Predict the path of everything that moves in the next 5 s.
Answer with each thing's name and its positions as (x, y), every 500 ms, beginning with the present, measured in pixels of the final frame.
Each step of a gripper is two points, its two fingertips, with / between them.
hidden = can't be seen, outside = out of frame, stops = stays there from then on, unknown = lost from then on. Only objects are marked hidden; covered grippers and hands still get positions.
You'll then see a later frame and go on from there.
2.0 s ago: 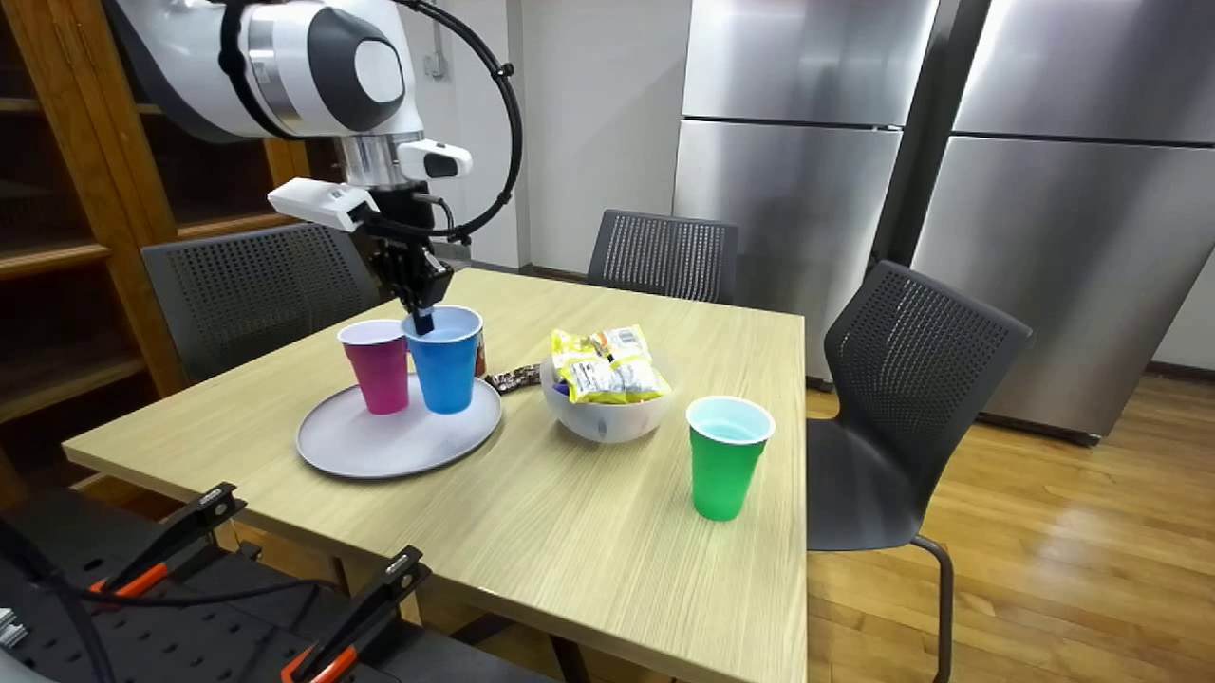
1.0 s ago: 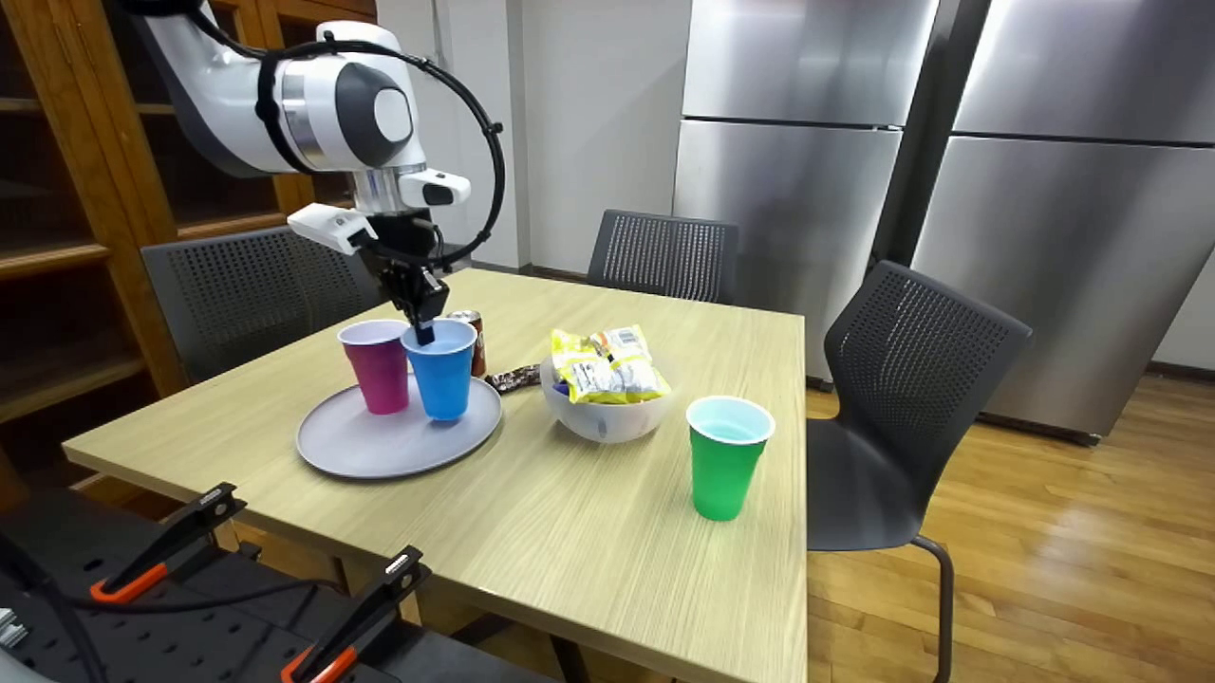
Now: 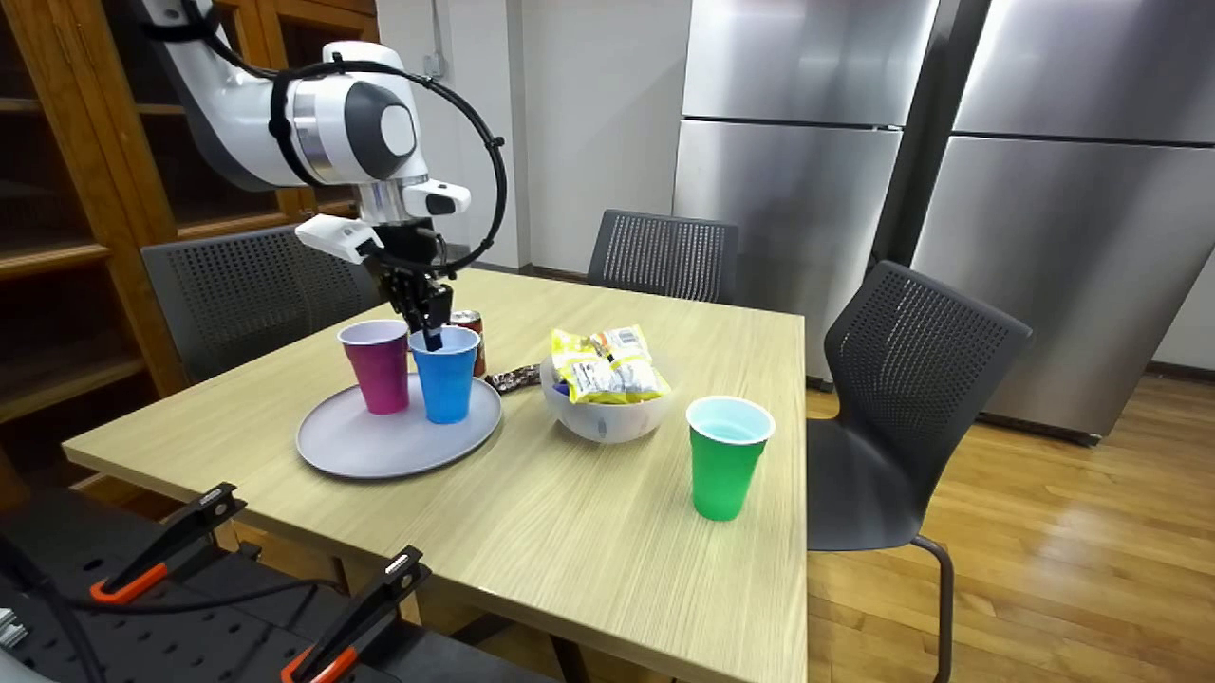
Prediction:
gripper: (435, 348)/(421, 343) (444, 338)/(409, 325) (454, 321)/(415, 306) (477, 309)/(435, 290) (528, 304)/(482, 281) (598, 312)/(549, 284) (677, 353)/(625, 315) (732, 408)/(685, 359) (763, 462)/(721, 408) (767, 500)/(728, 452) (762, 486)/(748, 468)

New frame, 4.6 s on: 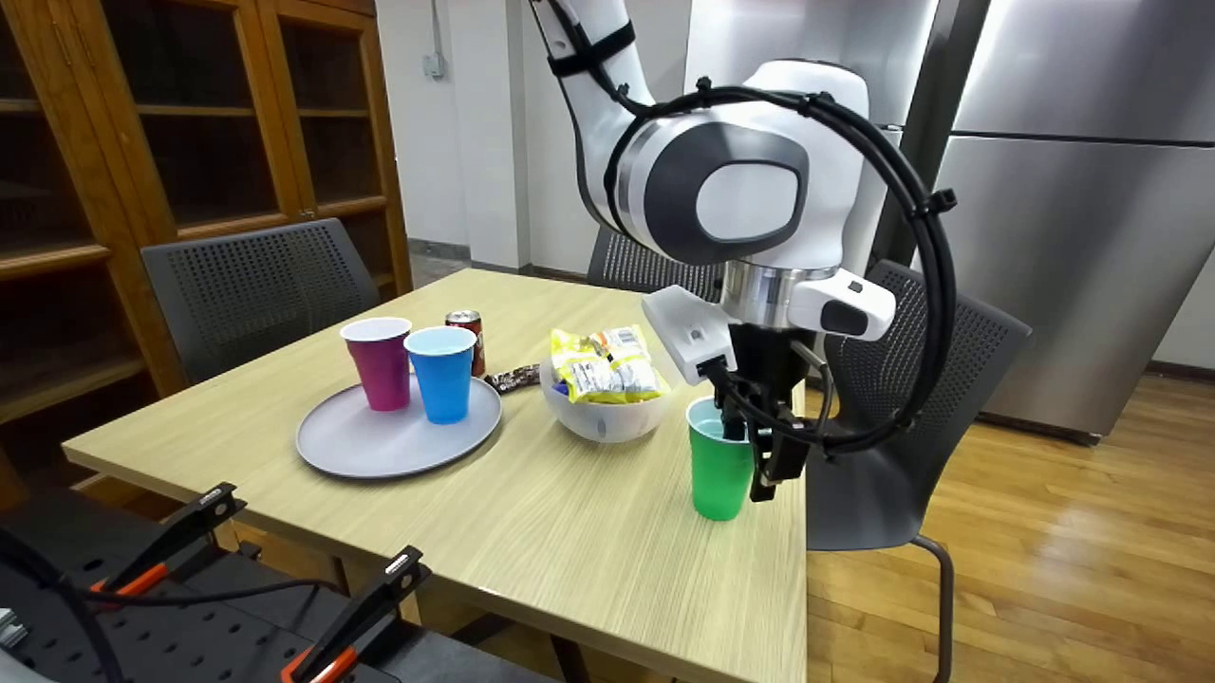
green plastic cup: (725, 455) (711, 455) (697, 455) (660, 455) (580, 453) (516, 445) (469, 432) (423, 418) (391, 415) (378, 413) (368, 409)
gripper: (763, 500)/(730, 458) (761, 480)/(752, 469) (746, 459)/(744, 456) (687, 462)/(685, 459) (602, 461)/(600, 458) (527, 446)/(525, 443) (492, 418)/(489, 415) (444, 407)/(441, 405) (412, 403)/(410, 401) (397, 400)/(394, 399) (389, 395)/(387, 393)

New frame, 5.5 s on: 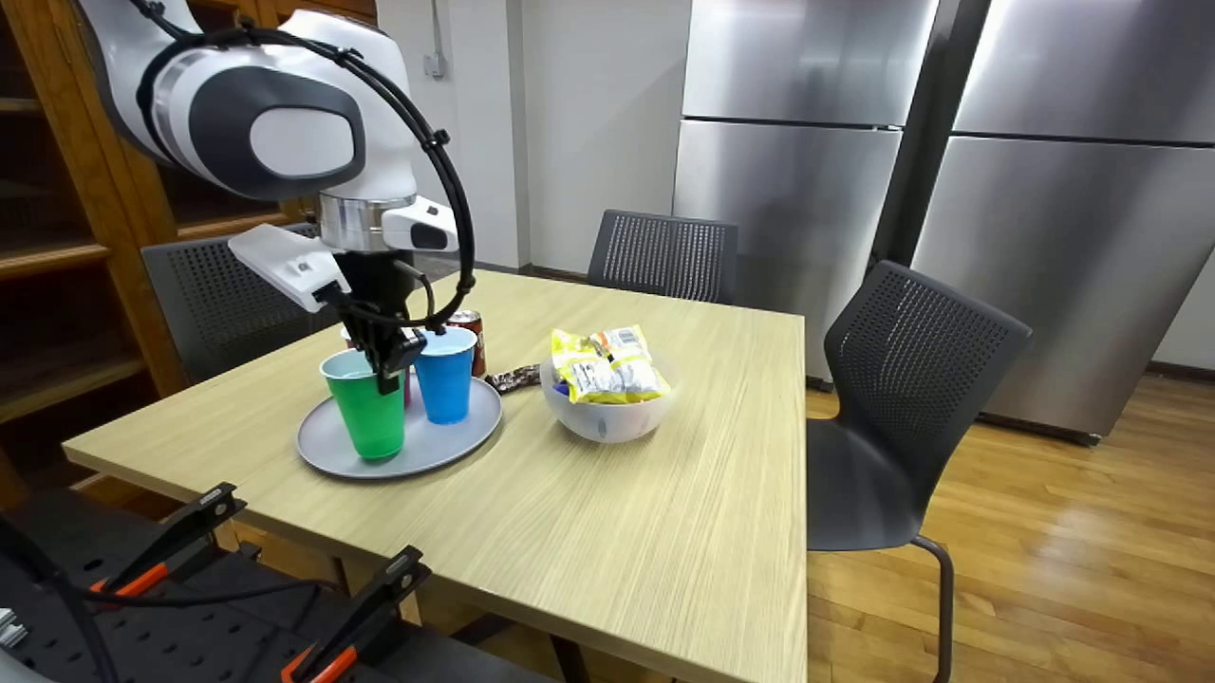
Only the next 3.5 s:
gripper: (388, 389)/(385, 388) (382, 389)/(380, 387) (383, 390)/(381, 388) (386, 394)/(379, 389) (397, 393)/(367, 368) (413, 360)/(376, 322) (464, 327)/(425, 288) (512, 304)/(468, 265)

